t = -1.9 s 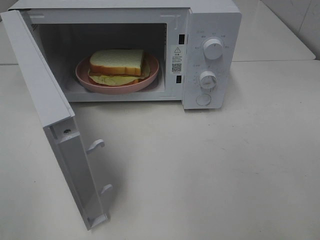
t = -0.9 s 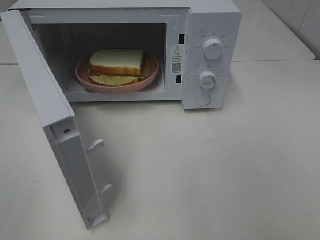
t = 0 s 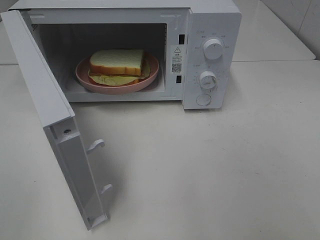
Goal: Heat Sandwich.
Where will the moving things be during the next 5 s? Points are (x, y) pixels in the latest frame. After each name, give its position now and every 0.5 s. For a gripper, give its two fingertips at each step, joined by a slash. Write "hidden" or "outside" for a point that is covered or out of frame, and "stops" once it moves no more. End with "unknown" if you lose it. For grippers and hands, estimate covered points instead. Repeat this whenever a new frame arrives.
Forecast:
white microwave door: (53, 113) (53, 113) (53, 113) (53, 113) (53, 113) (53, 113) (53, 113) (53, 113) (60, 108) (92, 83) (102, 67)
left gripper: outside outside outside outside outside outside outside outside (29, 91)/(34, 95) (71, 84)/(76, 88) (102, 61)/(108, 64)

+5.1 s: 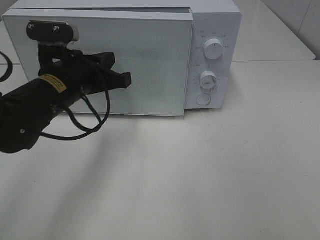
left gripper: (108, 55)/(114, 58) (135, 43)/(141, 46) (147, 43)/(153, 45) (144, 55)/(149, 58) (140, 68)/(146, 71) (129, 85)/(137, 88) (94, 117)/(101, 118) (46, 145)/(52, 144) outside outside outside

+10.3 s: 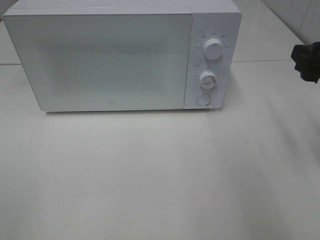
right gripper: (294, 50)/(315, 46) (262, 70)/(289, 70) (241, 91)/(274, 90) (229, 103)/(266, 103) (222, 100)/(257, 101) (212, 91)/(243, 91) (201, 81)/(229, 81) (194, 78)/(221, 78) (197, 80)/(217, 80) stops

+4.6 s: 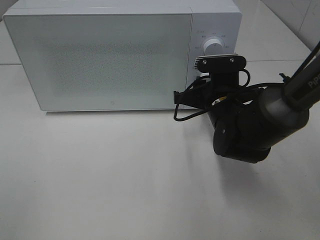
right gripper: (199, 80)/(216, 80) (199, 79)/(216, 81) (202, 74)/(214, 86) (206, 71)/(209, 88) (209, 71)/(206, 89) (210, 70)/(204, 91) (209, 69)/(203, 96) (210, 69)/(204, 101) (211, 73)/(207, 107) (202, 82)/(212, 116) (200, 121)/(208, 143)

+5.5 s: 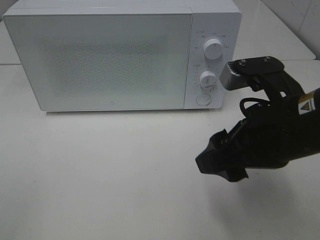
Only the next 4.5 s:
right gripper: (198, 161)/(203, 170) (250, 188)/(258, 200) outside outside outside outside outside outside outside (314, 42)/(319, 39)

